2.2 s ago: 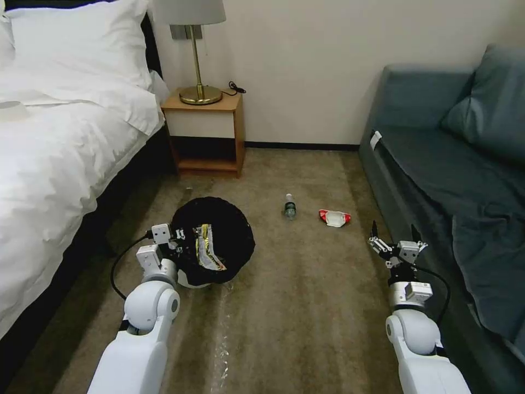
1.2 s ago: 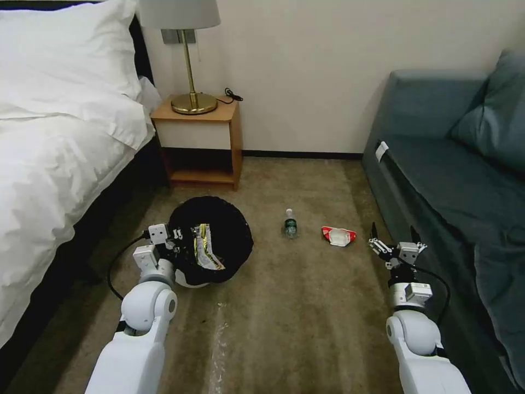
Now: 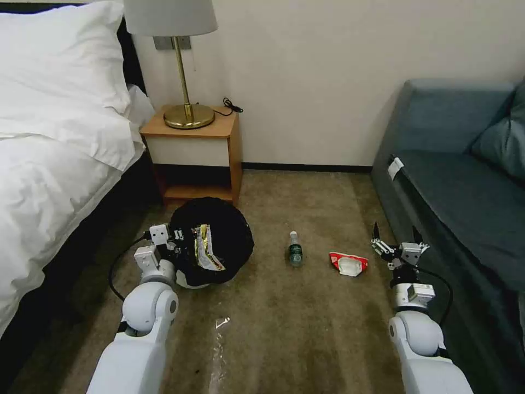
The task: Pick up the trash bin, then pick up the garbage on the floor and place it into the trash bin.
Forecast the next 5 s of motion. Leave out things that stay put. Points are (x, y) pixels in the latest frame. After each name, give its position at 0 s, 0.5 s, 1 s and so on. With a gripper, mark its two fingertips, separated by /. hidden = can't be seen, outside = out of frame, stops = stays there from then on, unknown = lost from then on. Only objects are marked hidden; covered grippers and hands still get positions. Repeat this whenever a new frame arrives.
red and white wrapper: (349, 263) (353, 277) (357, 290) (360, 301) stops
plastic bottle with green label: (295, 250) (296, 262) (298, 275) (299, 285) stops
robot's left gripper: (176, 224)/(178, 224) (176, 224)/(178, 224) (173, 223)/(175, 222) (172, 223)/(174, 223) (180, 225)/(182, 224) (182, 228)/(184, 228) (182, 228)/(184, 228) (182, 227)/(184, 227) (180, 227)/(182, 226) (184, 231)/(186, 231) (184, 230)/(186, 229)
robot's right gripper: (414, 228)/(377, 225) (413, 229)/(376, 226) (412, 230)/(375, 228) (413, 233)/(376, 233) (386, 241)/(361, 259) (371, 262)/(354, 284) (363, 275)/(352, 300) (362, 287)/(355, 314) (356, 294)/(352, 321) (349, 300)/(345, 326) (348, 301)/(344, 317)

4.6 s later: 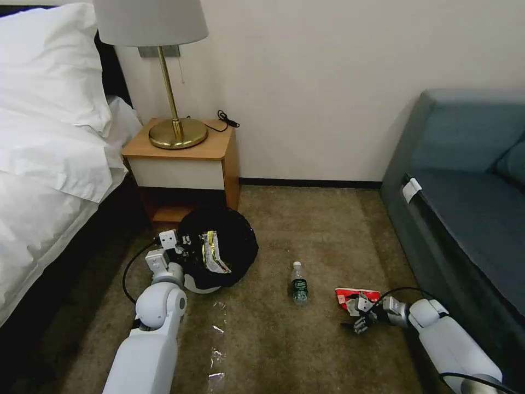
trash bin with black liner: (217, 250) (217, 249) (218, 249) (219, 250) (222, 250) (226, 248) (228, 246) (224, 247) (219, 248) stops
red and white wrapper: (358, 301) (358, 302) (348, 283) (337, 265) (317, 236) (263, 199) (235, 214) (225, 230) (217, 243) (208, 255) (209, 255)
robot's left gripper: (184, 231)/(186, 231) (184, 229)/(186, 229) (185, 228)/(187, 228) (186, 229)/(187, 229) (189, 232)/(191, 232) (193, 229)/(195, 229) (195, 228)/(197, 227) (198, 228)/(200, 227) (190, 228)/(192, 228) (180, 230)/(182, 230) (180, 230)/(182, 229)
robot's right gripper: (348, 298)/(343, 325) (350, 303)/(347, 315) (351, 310)/(351, 310) (341, 281)/(341, 281) (308, 231)/(308, 231) (253, 187)/(253, 187) (226, 217)/(225, 217) (230, 219)/(220, 226) (262, 201)/(237, 215) (295, 241)/(270, 245) (303, 267)/(278, 270)

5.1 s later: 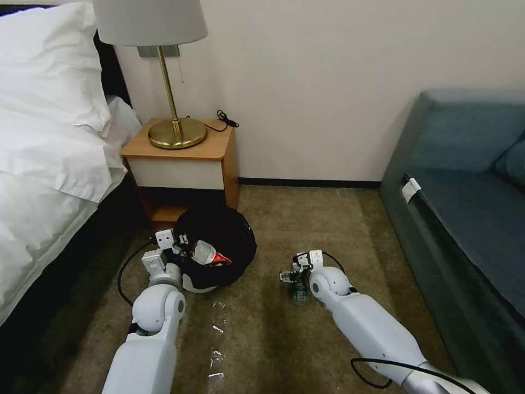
trash bin with black liner: (215, 248) (217, 246) (220, 246) (219, 247) (220, 247) (221, 247) (224, 247) (226, 247) (224, 248) (220, 249) (216, 250)
red and white wrapper: (209, 254) (212, 252) (213, 252) (212, 254) (213, 254) (214, 254) (218, 253) (221, 253) (217, 256) stops
plastic bottle with green label: (299, 285) (299, 285) (299, 283) (302, 279) (278, 246) (253, 212) (241, 203) (238, 212) (240, 232) (240, 244) (236, 243)
robot's left gripper: (181, 230)/(183, 229) (183, 227)/(184, 227) (185, 227)/(187, 227) (184, 229)/(186, 228) (185, 230)/(187, 229) (186, 230)/(188, 229) (191, 227)/(193, 227) (194, 227)/(196, 226) (192, 228)/(194, 228) (186, 229)/(187, 229) (183, 239)/(184, 238)
robot's right gripper: (306, 270)/(281, 273) (309, 280)/(285, 284) (307, 283)/(293, 286) (304, 281)/(299, 282) (301, 229)/(296, 229) (262, 205)/(255, 206) (239, 206)/(232, 208) (246, 210)/(226, 217) (252, 207)/(222, 217) (330, 189)/(297, 190) (403, 210)/(366, 204)

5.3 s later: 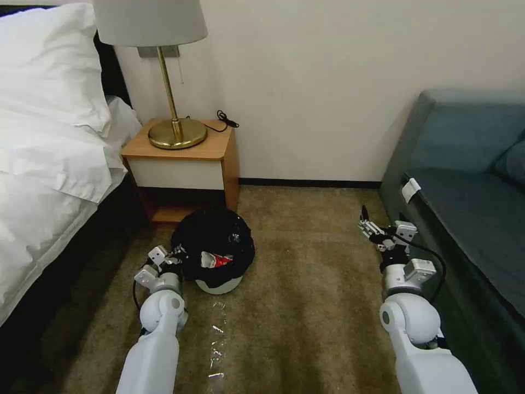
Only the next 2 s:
robot's left gripper: (180, 245)/(181, 244) (175, 241)/(185, 234) (153, 215)/(186, 210) (151, 220)/(186, 221) (157, 226)/(191, 227)
robot's right gripper: (399, 214)/(363, 208) (393, 216)/(357, 210) (430, 212)/(388, 207) (441, 230)/(397, 226) (437, 234)/(394, 231)

